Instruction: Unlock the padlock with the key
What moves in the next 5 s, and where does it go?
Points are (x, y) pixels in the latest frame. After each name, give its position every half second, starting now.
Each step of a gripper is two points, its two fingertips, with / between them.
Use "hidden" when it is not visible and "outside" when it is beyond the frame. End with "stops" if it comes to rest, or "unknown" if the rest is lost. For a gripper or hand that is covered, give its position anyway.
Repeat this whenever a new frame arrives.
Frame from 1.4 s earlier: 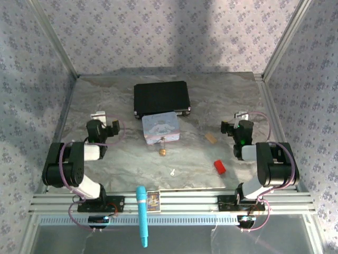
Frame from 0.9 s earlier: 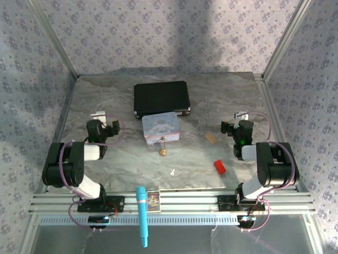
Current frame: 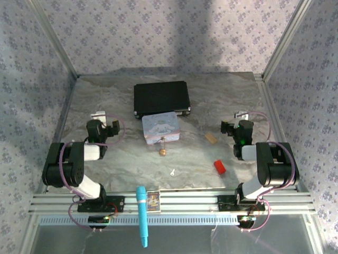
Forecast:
small silver key: (173, 173) (173, 173) (173, 173) (173, 173) hidden hidden hidden hidden hidden hidden (177, 158)
robot's left gripper: (96, 123)/(114, 121) (90, 116)/(109, 114) (101, 122)/(115, 113) (135, 137)/(150, 133) (135, 148)/(150, 143) (134, 149)/(148, 144) (134, 149)/(148, 143) (134, 149)/(149, 143) (136, 149)/(150, 143) (148, 148)/(158, 144) (165, 143)/(173, 142)
robot's right gripper: (226, 121)/(244, 123) (229, 115)/(247, 116) (227, 114)/(245, 119) (185, 153)/(199, 151) (165, 170)/(175, 167) (171, 173)/(179, 171) (175, 175)/(183, 173) (174, 175)/(180, 174) (180, 174)/(180, 173) (187, 165)/(187, 165) (178, 159)/(178, 159)

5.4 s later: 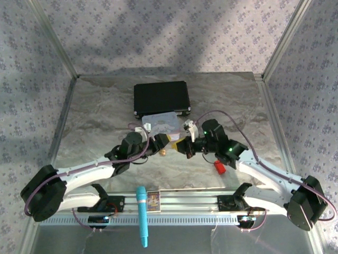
small silver key: (171, 147) (167, 139) (167, 129) (166, 119) (165, 110) (159, 113) (157, 113) (159, 113) (168, 120) (174, 129) (179, 137)
robot's left gripper: (165, 142)/(170, 138) (163, 134)/(165, 129) (164, 133)/(165, 131) (163, 132)/(163, 132) (157, 112)/(157, 112) (158, 108)/(158, 108) (157, 107)/(157, 107) (157, 109)/(158, 109) (142, 118)/(153, 112) (146, 133)/(157, 129) (152, 148)/(164, 146)
robot's right gripper: (174, 145)/(174, 145) (169, 139)/(169, 139) (166, 135)/(167, 135) (165, 134)/(173, 130) (167, 109)/(171, 108) (158, 114)/(160, 113) (159, 113)/(159, 113) (161, 114)/(161, 114) (170, 119)/(170, 119) (178, 126)/(178, 126) (182, 136)/(182, 136)

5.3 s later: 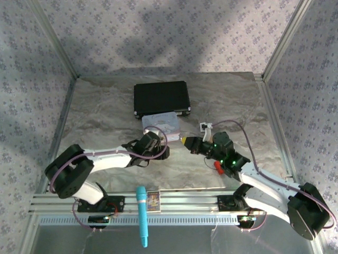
small silver key: (180, 140) (182, 143) (180, 147) (178, 150) (173, 150) (169, 151) stops
robot's left gripper: (154, 151)/(167, 151) (157, 149)/(165, 149) (164, 148)/(167, 147) (164, 146)/(165, 145) (163, 146)/(164, 144) stops
robot's right gripper: (183, 139)/(183, 139) (185, 142)/(185, 142) (185, 146)/(185, 146) (179, 152)/(179, 152) (172, 152)/(172, 152) stops

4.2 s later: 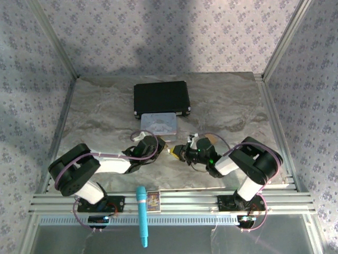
small silver key: (168, 150) (168, 150) (168, 150) (168, 149) (168, 148) (168, 147) (168, 144) (167, 142) (170, 146) stops
robot's right gripper: (171, 151)/(171, 151) (171, 150)/(171, 151) (171, 150)/(171, 150) (171, 149)/(171, 150) (171, 149)/(171, 149) (169, 147)/(169, 147) (168, 143)/(168, 144) (168, 143)/(169, 146) (172, 146)/(172, 146) (170, 146)/(170, 146) (174, 143)/(180, 148)

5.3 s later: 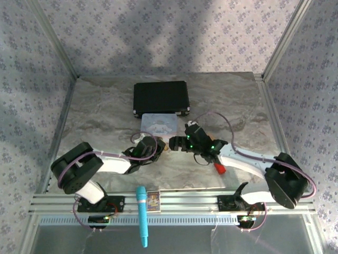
small silver key: (168, 149) (168, 151) (168, 152) (168, 152) (168, 152) (168, 152) (167, 153) (165, 155) (162, 156) (156, 157) (152, 159)
brass padlock: (164, 146) (164, 147) (164, 148) (164, 148) (164, 148) (164, 148) (163, 149) (161, 150) (160, 152) hidden hidden
light blue and pink tin box: (159, 128) (159, 128) (159, 128) (159, 128) (159, 128) (159, 128) (158, 128) (157, 129) (156, 130) (153, 130) (152, 130)
robot's left gripper: (164, 146)/(164, 144) (164, 146)/(165, 145) (164, 147)/(164, 145) (164, 147)/(165, 145) (164, 147)/(164, 145) (163, 146)/(164, 145) (162, 147)/(163, 146) (161, 149)/(162, 148) (157, 150)/(158, 149) (151, 150)/(153, 149) (149, 151)/(152, 150)
robot's right gripper: (173, 142)/(189, 142) (173, 152)/(186, 142) (170, 156)/(176, 149) (168, 158)/(174, 151) (168, 154)/(169, 152) (168, 153)/(169, 152) (166, 154)/(168, 153) (166, 152)/(177, 145) (166, 131)/(181, 128) (165, 130)/(173, 129) (165, 129)/(171, 129)

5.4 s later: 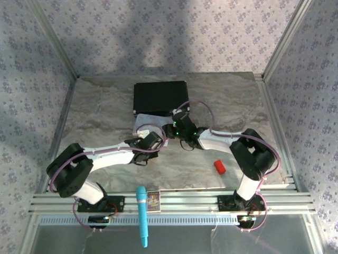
robot's left gripper: (148, 151)/(150, 151) (143, 151)/(147, 151) (140, 156)/(146, 156) (141, 157)/(149, 157) (143, 154)/(157, 154) (124, 139)/(142, 134) (120, 144)/(137, 137) (112, 149)/(127, 140) (114, 153)/(128, 143) stops
robot's right gripper: (165, 129)/(172, 129) (165, 129)/(171, 129) (165, 129)/(172, 128) (165, 128)/(173, 128) (167, 127)/(179, 126) (169, 123)/(187, 118) (153, 139)/(168, 133) (142, 151)/(156, 145) (143, 151)/(156, 146) (149, 153)/(160, 150) (153, 154)/(163, 151)

